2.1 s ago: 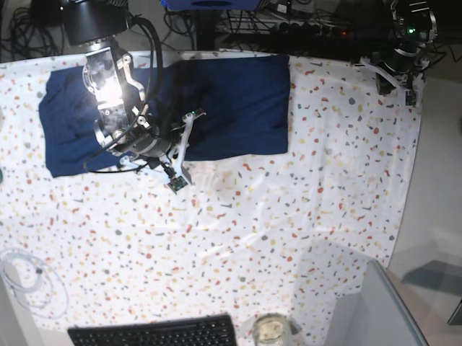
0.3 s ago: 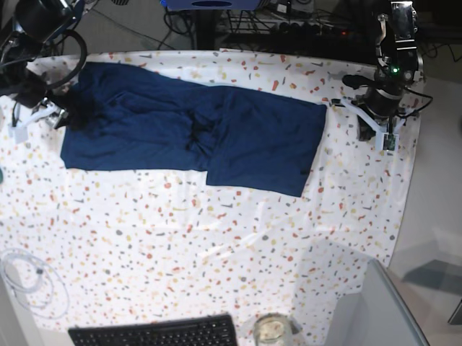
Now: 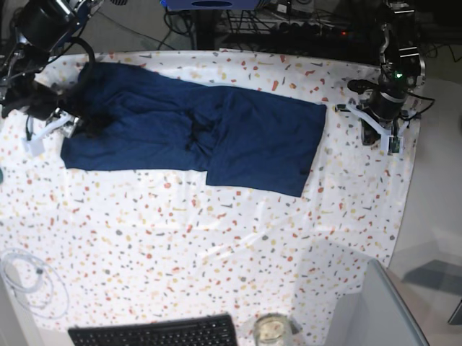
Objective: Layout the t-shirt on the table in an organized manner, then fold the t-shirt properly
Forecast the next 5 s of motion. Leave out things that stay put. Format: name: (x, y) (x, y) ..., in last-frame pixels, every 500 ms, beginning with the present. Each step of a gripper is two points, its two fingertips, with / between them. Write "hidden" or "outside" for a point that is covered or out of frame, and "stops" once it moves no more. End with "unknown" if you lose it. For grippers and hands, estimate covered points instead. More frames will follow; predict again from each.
navy blue t-shirt: (192, 130) (192, 130) (192, 130) (210, 132) (239, 135) (260, 137) (265, 138) (266, 138) stops
robot's left gripper: (364, 142)/(364, 142) (326, 133)/(326, 133) (311, 133)/(310, 133) (336, 128)/(336, 128) (368, 125)/(368, 125) (424, 97)/(424, 97) (428, 96)/(427, 96) (424, 95)/(423, 95) (424, 94)/(424, 94) (425, 93)/(425, 93) (422, 90)/(422, 90)
robot's right gripper: (100, 133)/(83, 121) (102, 131)/(88, 121) (107, 121)/(98, 115) (117, 126)/(116, 126) (188, 146)/(187, 146) (268, 160)/(267, 160) (290, 158)/(289, 159) (304, 157)/(303, 158) (335, 147)/(308, 159) (328, 202)/(328, 202) (227, 158)/(226, 158)

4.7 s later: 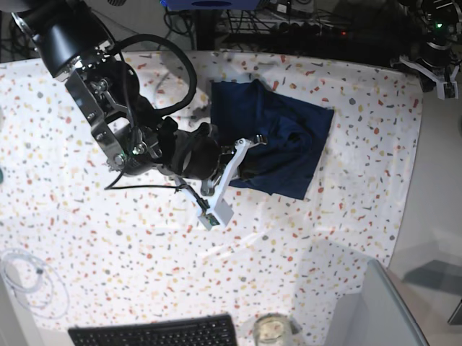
robot's left gripper: (424, 89)/(424, 89) (422, 90)/(422, 90) (422, 88)/(422, 88) (422, 88)/(422, 88) (425, 94)/(424, 94) (423, 84)/(423, 84) (417, 80)/(417, 80) (390, 105)/(390, 105) (316, 173)/(316, 173) (352, 172)/(352, 172) (362, 163)/(336, 163)
robot's right gripper: (253, 180)/(253, 180) (241, 165)/(241, 165) (286, 189)/(286, 189) (240, 178)/(240, 178) (299, 129)/(299, 130) (316, 124)/(315, 124) (285, 206)/(271, 210) (273, 215)/(271, 216) (198, 181)/(198, 181) (200, 172)/(200, 172) (184, 161)/(184, 161)

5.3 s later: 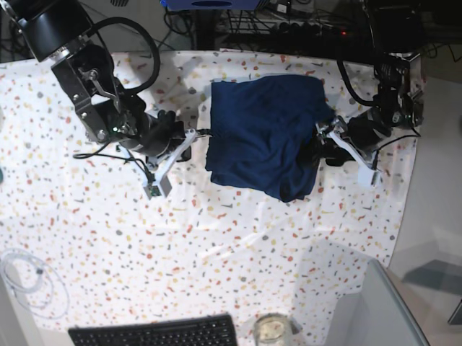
navy blue t-shirt: (269, 135) (257, 132) (243, 130) (216, 134) (203, 134) stops
robot's left gripper: (326, 166)/(302, 163) (284, 156)/(276, 154) (270, 173)/(266, 168) (187, 171)/(186, 164) (177, 160)/(177, 153) (164, 203)/(170, 153) (211, 222)/(207, 198) (325, 131)/(325, 131) (303, 14)/(303, 14) outside (273, 10)/(273, 10)
robot's right gripper: (186, 161)/(186, 161) (184, 161)/(183, 161) (121, 165)/(121, 165) (79, 146)/(79, 145) (80, 142)/(80, 142) (84, 141)/(84, 140) (85, 131)/(84, 131) (85, 133)/(85, 133) (62, 44)/(62, 44) outside (106, 6)/(106, 6)

